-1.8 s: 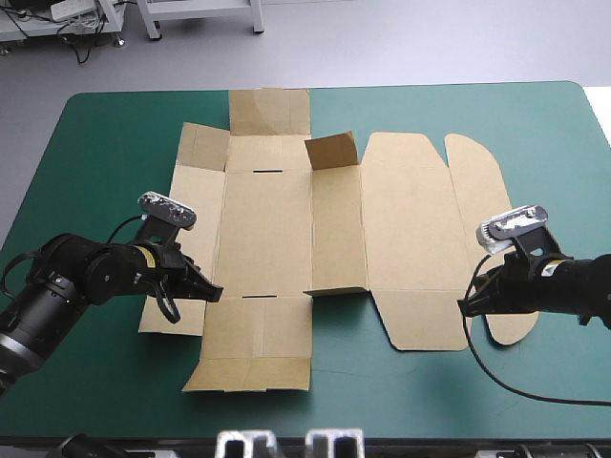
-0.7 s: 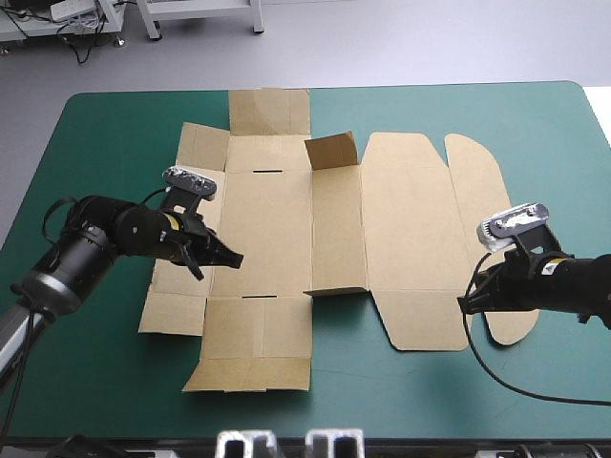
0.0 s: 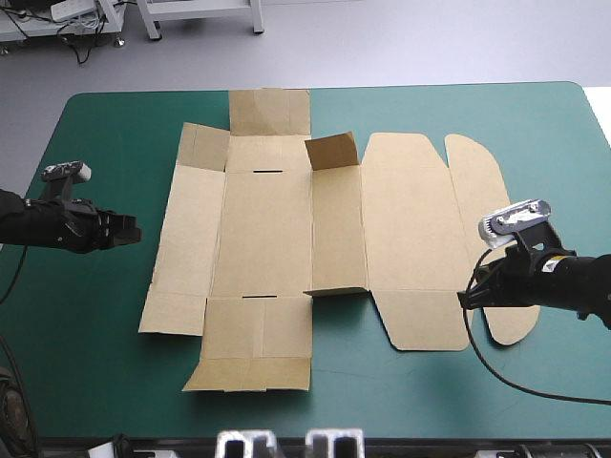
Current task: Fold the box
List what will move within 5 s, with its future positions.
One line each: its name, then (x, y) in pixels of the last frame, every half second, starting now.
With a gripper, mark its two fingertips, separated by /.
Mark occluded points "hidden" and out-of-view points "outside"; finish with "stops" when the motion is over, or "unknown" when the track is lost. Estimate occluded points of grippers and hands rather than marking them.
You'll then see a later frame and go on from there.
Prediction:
brown cardboard box: (330, 239) (330, 239) (330, 239) (333, 238) (334, 237) (333, 224) (336, 250) (337, 265) (337, 275) (338, 288) (327, 284)
left gripper: (140, 237)/(140, 232) (162, 261)/(154, 273) (185, 254)/(176, 267) (196, 255)/(192, 262) (200, 255)/(198, 259) (199, 225)/(196, 228) (227, 172)/(223, 169) (251, 168)/(249, 164) (267, 163)/(266, 158) (264, 178)/(264, 173) (254, 174)/(253, 170)
right gripper: (475, 280)/(479, 276) (475, 280)/(479, 276) (475, 280)/(479, 276) (475, 280)/(479, 276) (475, 280)/(479, 276) (475, 279)/(479, 276) (475, 258)/(479, 254) (470, 197)/(473, 193) (461, 134)/(464, 130) (449, 110)/(451, 106) (446, 119)/(449, 116)

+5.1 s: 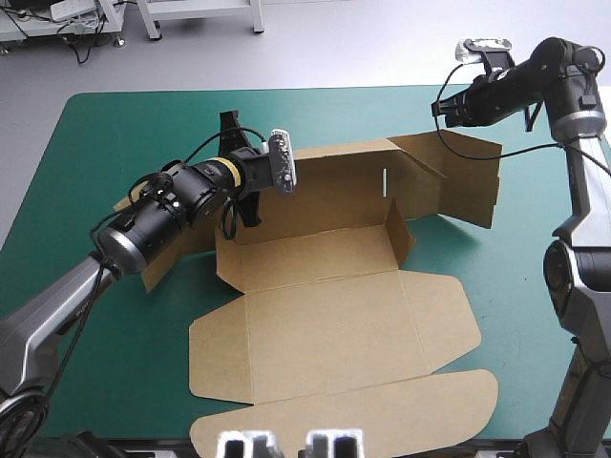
brown cardboard box: (325, 282) (329, 285) (328, 286) (322, 286) (315, 285) (307, 284) (305, 283) (309, 282) (314, 278) (310, 272) (305, 267)
left gripper: (251, 173)/(250, 168) (261, 173)/(260, 169) (265, 173)/(264, 168) (265, 171)/(264, 166) (265, 169)/(264, 164) (265, 167)/(264, 163) (265, 166)/(264, 161) (264, 163)/(264, 158) (263, 160)/(262, 156) (260, 160)/(259, 156) (257, 160)/(255, 156)
right gripper: (446, 122)/(449, 118) (436, 128)/(439, 124) (432, 147)/(435, 143) (429, 171)/(434, 164) (426, 194)/(433, 181) (422, 217)/(432, 198) (414, 213)/(425, 192) (420, 200)/(432, 179) (435, 183)/(446, 165) (429, 162)/(437, 150) (423, 141)/(428, 135)

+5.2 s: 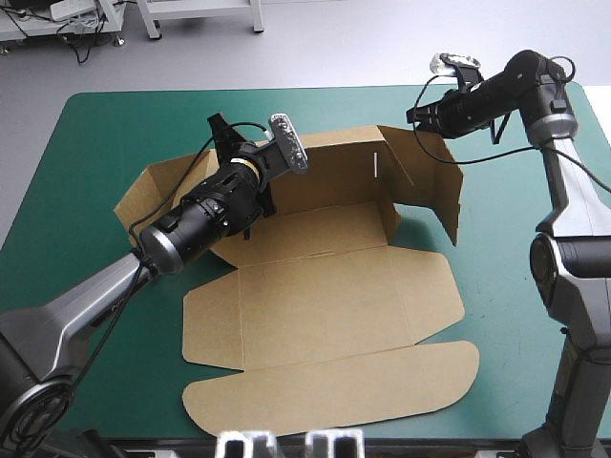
brown cardboard box: (304, 264) (299, 266) (297, 267) (299, 269) (299, 269) (300, 269) (301, 268) (321, 270) (340, 282) (356, 295) (371, 298)
left gripper: (256, 160)/(254, 156) (260, 160)/(258, 155) (261, 159)/(260, 155) (263, 159)/(262, 155) (264, 159)/(263, 155) (266, 159)/(265, 155) (267, 164)/(264, 153) (284, 190)/(277, 166) (275, 194)/(258, 167) (205, 172)/(185, 150) (161, 163)/(148, 149)
right gripper: (421, 133)/(424, 129) (417, 165)/(419, 161) (409, 186)/(411, 182) (409, 199)/(410, 194) (390, 210)/(391, 205) (368, 216)/(370, 211) (375, 196)/(384, 194) (390, 178)/(400, 177) (396, 178)/(401, 178) (415, 192)/(421, 191) (429, 199)/(435, 197)

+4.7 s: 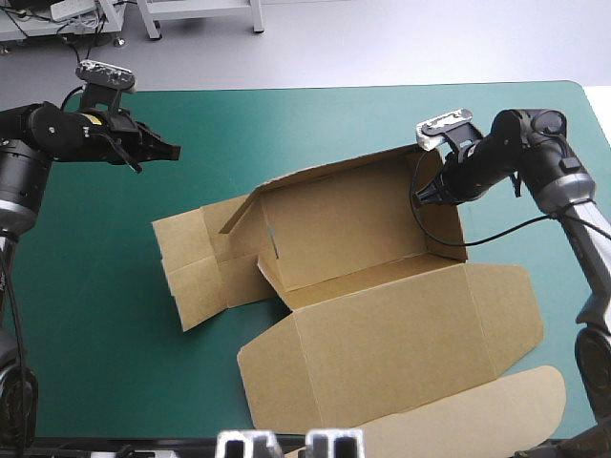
brown cardboard box: (368, 300) (372, 296) (371, 295) (368, 297) (369, 295) (369, 291) (376, 248) (374, 222) (385, 215) (392, 216) (392, 220)
left gripper: (160, 165)/(143, 145) (162, 161)/(153, 152) (159, 163)/(154, 158) (151, 172)/(146, 167) (148, 177)/(143, 173) (149, 179)/(144, 174) (135, 177)/(130, 172) (158, 169)/(154, 164) (218, 154)/(217, 149) (260, 147)/(260, 141) (281, 147)/(281, 142)
right gripper: (432, 198)/(437, 197) (428, 199)/(434, 198) (425, 189)/(443, 184) (426, 198)/(453, 190) (430, 215)/(450, 210) (433, 222)/(441, 220) (444, 181)/(451, 179) (453, 149)/(460, 147) (454, 138)/(461, 136) (451, 134)/(457, 132) (445, 130)/(451, 128)

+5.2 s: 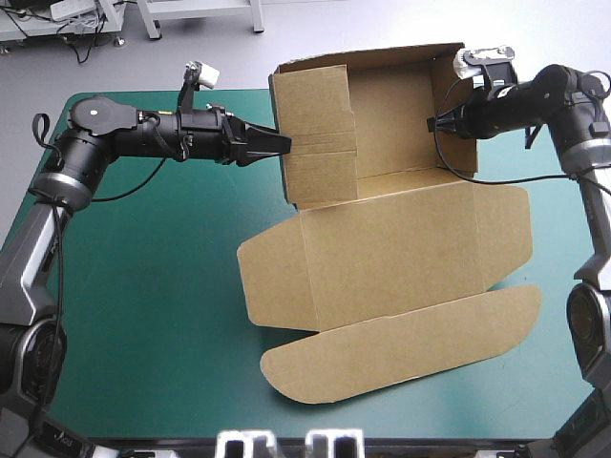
brown cardboard box: (391, 221) (367, 218) (344, 215) (345, 237) (344, 258) (343, 279) (343, 278) (344, 277) stops
left gripper: (289, 148)/(289, 142) (282, 145)/(269, 136) (274, 143)/(250, 131) (271, 156)/(252, 147) (271, 173)/(258, 168) (271, 191)/(264, 189) (272, 192)/(265, 190) (270, 195)/(262, 193) (271, 175)/(252, 168) (271, 154)/(243, 143) (201, 192)/(172, 177)
right gripper: (442, 129)/(448, 127) (428, 131)/(434, 129) (414, 133)/(420, 131) (416, 156)/(422, 154) (414, 180)/(420, 178) (412, 204)/(418, 202) (412, 205)/(418, 203) (408, 204)/(414, 202) (403, 184)/(419, 180) (399, 165)/(425, 159) (397, 169)/(422, 163)

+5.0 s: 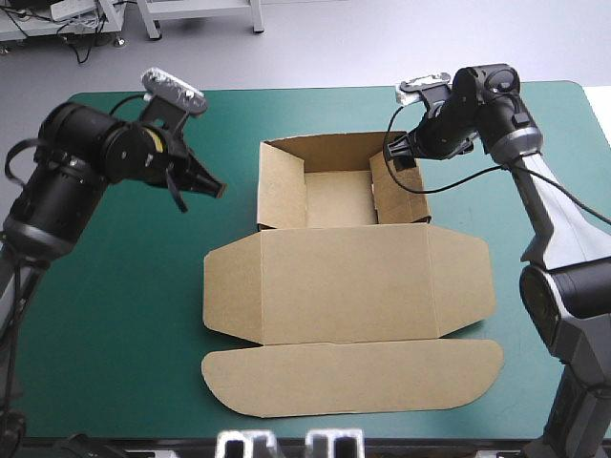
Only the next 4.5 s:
brown cardboard box: (348, 277) (348, 278) (387, 270) (431, 260) (475, 250) (519, 241) (528, 237) stops
left gripper: (201, 190)/(172, 175) (191, 285)/(162, 271) (191, 286)/(161, 272) (190, 285)/(161, 271) (190, 284)/(161, 270) (189, 284)/(160, 269) (188, 282)/(159, 268) (192, 276)/(162, 263) (198, 268)/(167, 255) (201, 263)/(170, 250)
right gripper: (397, 169)/(423, 162) (397, 191)/(404, 189) (416, 169)/(423, 167) (466, 165)/(473, 163) (523, 166)/(531, 164) (580, 167)/(588, 166) outside (601, 65)/(609, 55) (545, 86)/(563, 76) (488, 162)/(514, 152)

